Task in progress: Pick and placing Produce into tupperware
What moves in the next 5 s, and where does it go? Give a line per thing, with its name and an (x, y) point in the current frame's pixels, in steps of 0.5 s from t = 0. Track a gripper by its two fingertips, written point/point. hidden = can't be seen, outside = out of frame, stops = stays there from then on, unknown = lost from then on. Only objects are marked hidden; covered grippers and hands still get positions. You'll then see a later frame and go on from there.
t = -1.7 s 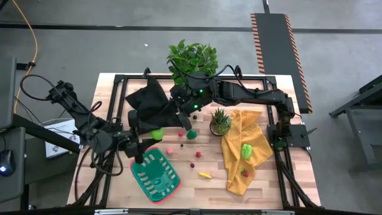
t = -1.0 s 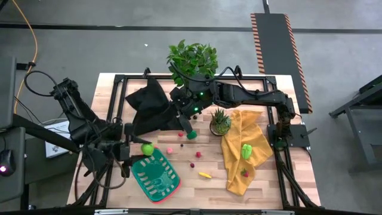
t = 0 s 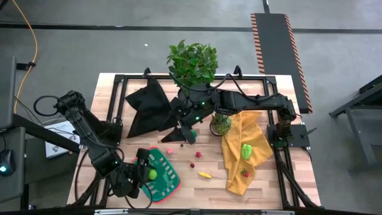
round green fruit: (152, 174) (152, 175) hidden (161, 183) (164, 182) stops
robot's left gripper: (156, 170)/(154, 180) (156, 171)/(153, 181) (159, 170)/(157, 180) (159, 172)/(157, 183) (160, 170)/(157, 181) (156, 159)/(154, 168) (147, 139)/(146, 146) (145, 135)/(145, 142) stops
robot's right gripper: (162, 142)/(159, 132) (162, 143)/(159, 133) (163, 145)/(160, 135) (163, 148)/(160, 138) (169, 151)/(166, 141) (191, 152)/(190, 141) (202, 153)/(203, 140) (203, 156)/(206, 142) (202, 166)/(206, 153) (212, 116)/(215, 106) (243, 109)/(248, 101)

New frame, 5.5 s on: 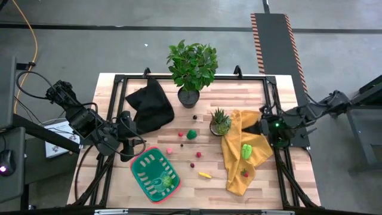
robot's left gripper: (145, 134)/(146, 141) (145, 134)/(146, 142) (144, 138)/(144, 145) (143, 141)/(142, 149) stops
robot's right gripper: (240, 131)/(241, 131) (240, 140)/(247, 140) (244, 148)/(254, 149) (244, 152)/(254, 154) (243, 151)/(252, 154) (242, 150)/(251, 153) (242, 148)/(251, 151) stops

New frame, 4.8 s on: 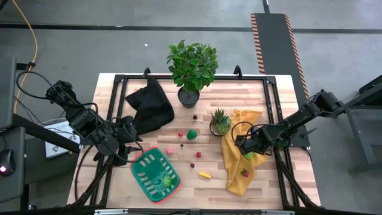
light green bell pepper: (248, 152) (248, 152) (245, 150) (242, 148) (224, 146) (209, 144) (200, 146) (191, 155) (181, 155) (165, 153) (158, 143)
robot's left gripper: (142, 142)/(141, 149) (142, 142)/(141, 149) (142, 142)/(141, 149) (143, 141)/(142, 149) (147, 140)/(146, 147) (150, 137)/(150, 144) (146, 145)/(147, 151) (136, 153)/(136, 159) (131, 147)/(130, 153) (139, 148)/(136, 152) (147, 144)/(144, 149)
robot's right gripper: (244, 147)/(254, 151) (244, 148)/(252, 150) (243, 148)/(251, 149) (235, 146)/(243, 146) (216, 145)/(223, 145) (205, 143)/(209, 141) (198, 146)/(199, 143) (190, 156)/(190, 152) (180, 156)/(180, 152) (162, 155)/(162, 150) (157, 143)/(157, 139)

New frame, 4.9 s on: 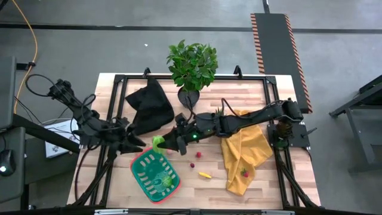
light green bell pepper: (159, 145) (156, 137) stops
robot's left gripper: (146, 146)/(143, 150) (148, 140)/(145, 145) (153, 142)/(150, 148) (157, 142)/(154, 150) (157, 138)/(152, 150) (157, 137)/(153, 149) (158, 139)/(154, 150) (159, 137)/(155, 149) (162, 134)/(157, 146) stops
robot's right gripper: (157, 145)/(158, 141) (156, 138)/(157, 134) stops

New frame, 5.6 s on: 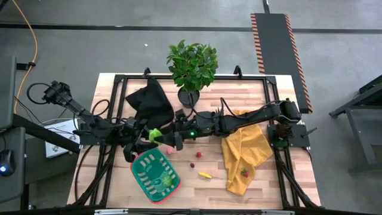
light green bell pepper: (156, 137) (155, 141) (155, 145) (149, 157) (149, 162) (150, 171) (150, 168) (153, 170) (158, 171) (165, 173) (165, 173)
robot's left gripper: (161, 137)/(158, 144) (161, 138)/(158, 145) (160, 147)/(156, 154) (152, 158)/(147, 165) (150, 162)/(147, 169) (151, 170)/(148, 178) (151, 166)/(149, 174) (153, 168)/(151, 176) (153, 167)/(150, 178) (154, 176)/(150, 185) (164, 161)/(162, 165)
robot's right gripper: (154, 139)/(156, 133) (153, 136)/(155, 130) (154, 134)/(154, 128) (156, 137)/(155, 132) (159, 154)/(161, 147) (163, 159)/(165, 152) (168, 167)/(170, 159) (169, 170)/(171, 161) (169, 170)/(171, 161) (178, 164)/(176, 154) (200, 157)/(200, 147)

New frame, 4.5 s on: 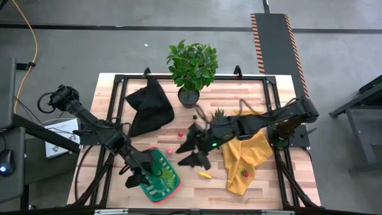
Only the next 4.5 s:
robot's left gripper: (154, 176)/(150, 185) (164, 161)/(162, 165) (148, 128)/(147, 130) (142, 128)/(142, 130) stops
robot's right gripper: (178, 164)/(176, 154) (200, 157)/(200, 147) (224, 158)/(227, 151) (231, 173)/(236, 170) (240, 177)/(248, 173) (243, 180)/(252, 176) (243, 178)/(253, 173) (239, 175)/(249, 170) (241, 175)/(248, 171) (242, 176)/(247, 172)

